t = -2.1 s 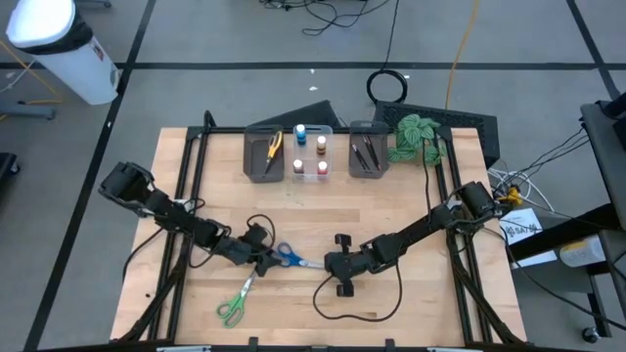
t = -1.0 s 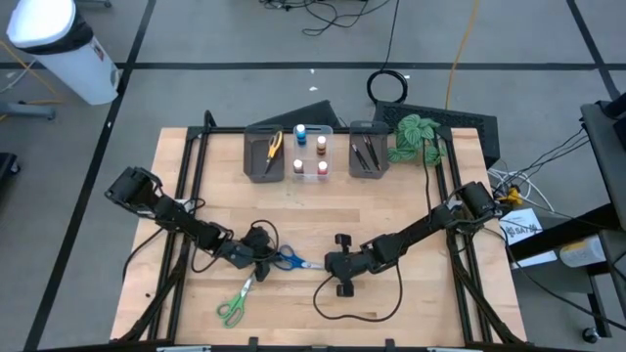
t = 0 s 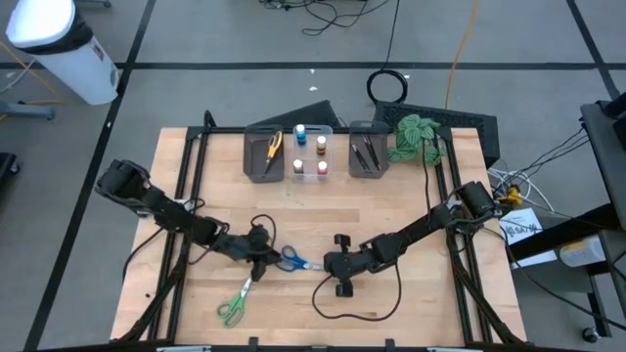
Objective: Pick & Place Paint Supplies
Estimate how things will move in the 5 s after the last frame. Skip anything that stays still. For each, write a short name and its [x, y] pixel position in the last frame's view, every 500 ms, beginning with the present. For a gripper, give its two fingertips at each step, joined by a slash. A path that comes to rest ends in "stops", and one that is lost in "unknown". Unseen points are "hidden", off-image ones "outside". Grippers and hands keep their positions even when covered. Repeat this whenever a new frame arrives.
robot's left gripper: [282, 258]/[283, 262] [286, 261]/[286, 267] [294, 247]/[290, 263] [292, 244]/[289, 259] [285, 254]/[284, 259] [286, 256]/[285, 261] [288, 253]/[287, 254] [291, 247]/[291, 249] [296, 241]/[297, 243] [294, 247]/[295, 249] [286, 262]/[287, 264]
robot's right gripper: [330, 266]/[330, 266] [330, 264]/[330, 264] [329, 265]/[329, 265] [329, 265]/[329, 265] [329, 264]/[329, 264] [326, 265]/[326, 265] [328, 268]/[328, 268] [319, 283]/[319, 283] [316, 298]/[316, 298] [322, 281]/[322, 281] [325, 259]/[325, 259]

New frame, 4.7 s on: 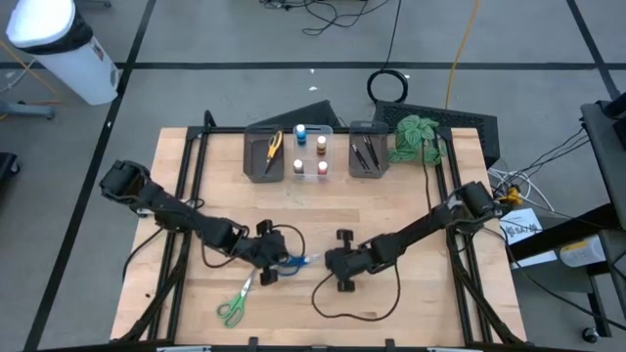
robot's left gripper: [290, 254]/[290, 256] [283, 267]/[283, 269] [282, 268]/[282, 270] [282, 272]/[283, 274] [295, 296]/[294, 310] [307, 276]/[305, 292] [311, 277]/[308, 291] [302, 261]/[301, 276] [297, 262]/[297, 276] [298, 267]/[298, 277] [298, 270]/[298, 275]
robot's right gripper: [328, 264]/[328, 264] [312, 247]/[312, 247] [308, 226]/[308, 226] [313, 228]/[313, 228] stops

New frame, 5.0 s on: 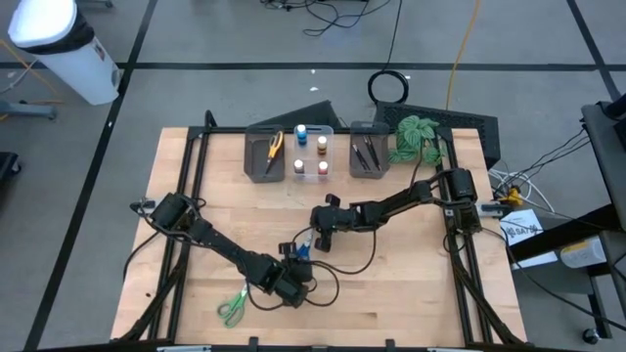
blue-handled scissors: [304, 252] [300, 253] [292, 246] [274, 205] [266, 164] [264, 154] [266, 155] [268, 157] stops
robot's left gripper: [298, 270]/[298, 275] [298, 272]/[298, 273] [283, 265]/[284, 267] [267, 224]/[267, 225] [265, 185]/[265, 186] [263, 172]/[264, 173] [266, 172]/[268, 174] [265, 170]/[269, 174] [261, 174]/[265, 179] [246, 243]/[249, 250] [230, 306]/[231, 315]
robot's right gripper: [313, 226]/[313, 226] [313, 226]/[313, 226] [316, 223]/[316, 223] [338, 220]/[338, 220] stops

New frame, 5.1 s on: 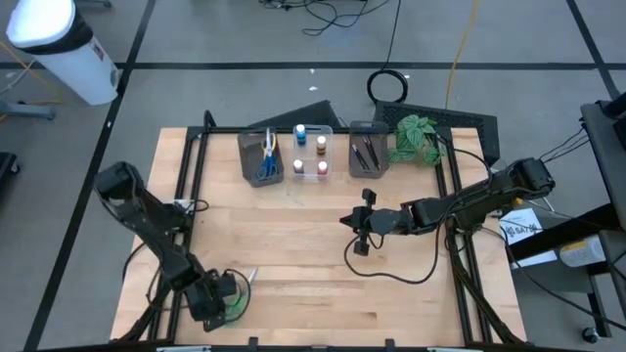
green-handled scissors: [237, 302] [251, 300] [273, 285] [284, 280] [287, 280] stops
robot's left gripper: [226, 310]/[227, 318] [235, 301]/[236, 302] [258, 285]/[259, 286] [269, 284]/[269, 285] [270, 284]/[270, 285] [271, 283]/[271, 284] [275, 279]/[275, 280] [275, 279]/[275, 280] [275, 279]/[275, 279] [276, 279]/[276, 280] [281, 281]/[281, 283]
robot's right gripper: [339, 220]/[339, 220] [339, 220]/[339, 220] [328, 237]/[328, 237] [315, 254]/[316, 246] [313, 260]/[316, 252] [312, 263]/[315, 255] [312, 274]/[311, 265] [314, 271]/[312, 261] [320, 266]/[318, 258] [322, 265]/[322, 264] [316, 267]/[316, 266]

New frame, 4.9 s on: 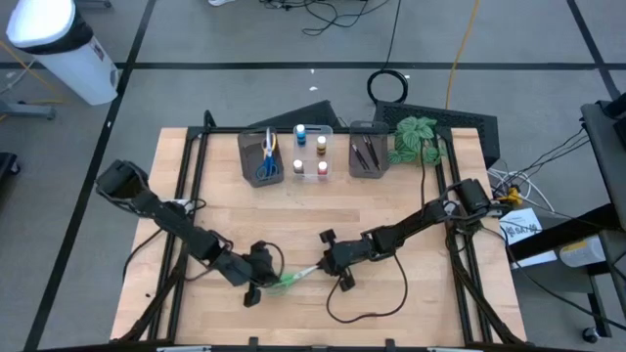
green-handled scissors: [291, 279] [290, 275] [294, 264] [293, 257] [286, 243] [267, 206] [248, 170] [247, 162] stops
robot's left gripper: [280, 283]/[280, 284] [284, 276]/[284, 279] [291, 257]/[294, 270] [289, 260]/[292, 274] [290, 259]/[291, 260] [279, 212]/[280, 214] [245, 168]/[247, 169] [245, 161]/[247, 162] [249, 161]/[258, 164] [261, 169]/[273, 179] [237, 177]/[241, 193]
robot's right gripper: [317, 268]/[317, 268] [318, 264]/[318, 263] [325, 256]/[325, 256] [325, 248]/[325, 248] [324, 249]/[324, 248] [322, 256]/[322, 247] [321, 255]/[322, 246] [321, 253]/[321, 245] [321, 253]/[321, 245] [324, 253]/[324, 244] [372, 252]/[372, 241]

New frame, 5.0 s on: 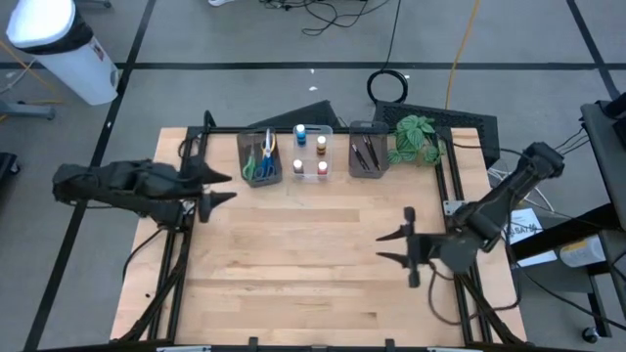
robot's left gripper: [237, 177]/[241, 193] [245, 199]/[247, 215] [244, 211]/[243, 230] [234, 197]/[238, 214] [236, 211]/[232, 230] [241, 209]/[237, 228] stops
robot's right gripper: [372, 252]/[372, 241] [395, 235]/[394, 226] [403, 228]/[402, 219] [407, 224]/[406, 215] [410, 228]/[408, 218] [409, 229]/[407, 220] [403, 233]/[401, 223] stops

